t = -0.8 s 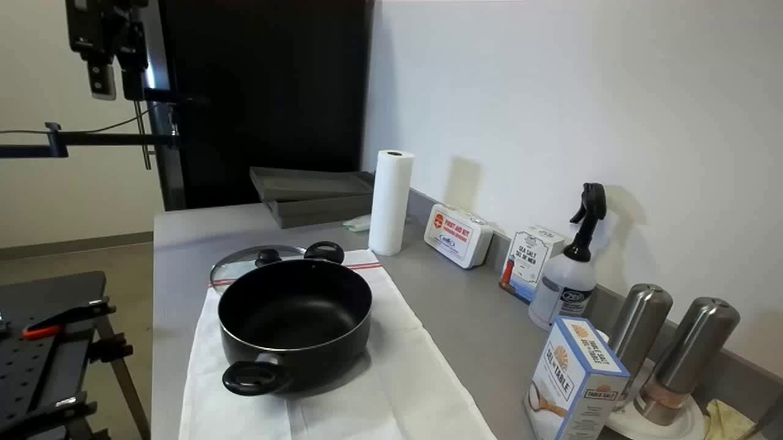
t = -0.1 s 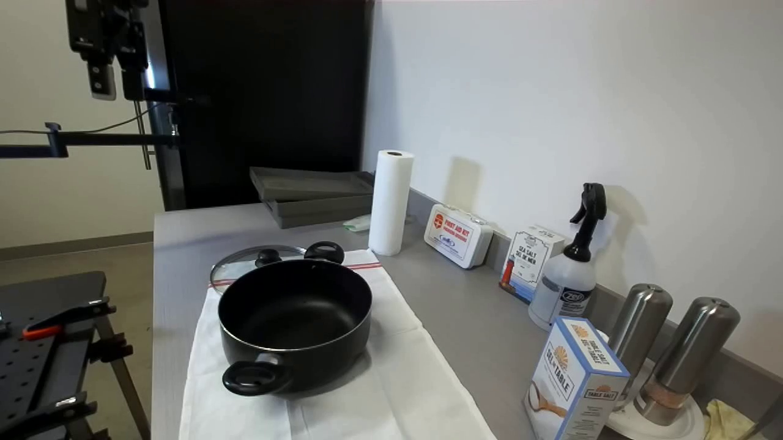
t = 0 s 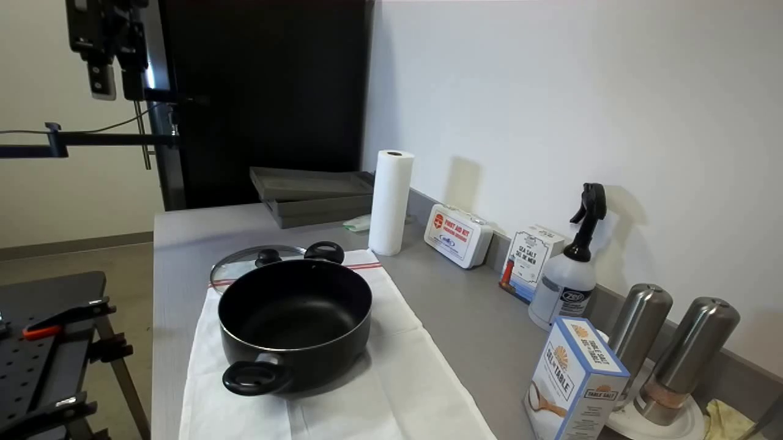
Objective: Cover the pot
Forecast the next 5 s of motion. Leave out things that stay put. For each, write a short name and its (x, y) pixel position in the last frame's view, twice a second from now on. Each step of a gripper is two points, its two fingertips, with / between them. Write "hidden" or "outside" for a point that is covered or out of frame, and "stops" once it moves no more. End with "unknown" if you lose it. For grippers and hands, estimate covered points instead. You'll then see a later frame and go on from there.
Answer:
glass lid with black knob: (268, 273) (268, 273) (268, 273) (268, 273) (268, 273) (268, 273) (268, 273) (268, 273) (263, 264) (253, 247) (250, 235)
gripper: (108, 100)/(137, 102) (146, 123)/(162, 120) (195, 165)/(193, 156) (231, 205)/(220, 191) (254, 232)/(240, 217) (267, 253)/(251, 236) (274, 263)/(257, 246) (273, 267)/(260, 253) (273, 264)/(263, 255) (263, 244)/(253, 236) (251, 217)/(239, 210)

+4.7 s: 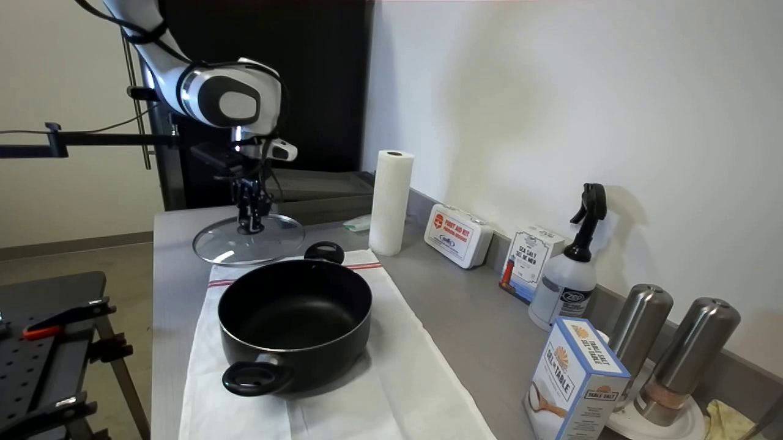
glass lid with black knob: (248, 240) (251, 232) (253, 224) (262, 241) (273, 262) (284, 281) (295, 290) (302, 295) (301, 295) (298, 297) (295, 299)
gripper: (256, 230)/(245, 223) (249, 208)/(237, 202) (257, 207)/(247, 200) (271, 227)/(265, 218) (279, 250)/(277, 237) (283, 265)/(283, 251) (295, 277)/(294, 263) (303, 284)/(301, 269) (302, 282)/(301, 267) (301, 282)/(300, 267) (295, 287)/(295, 271)

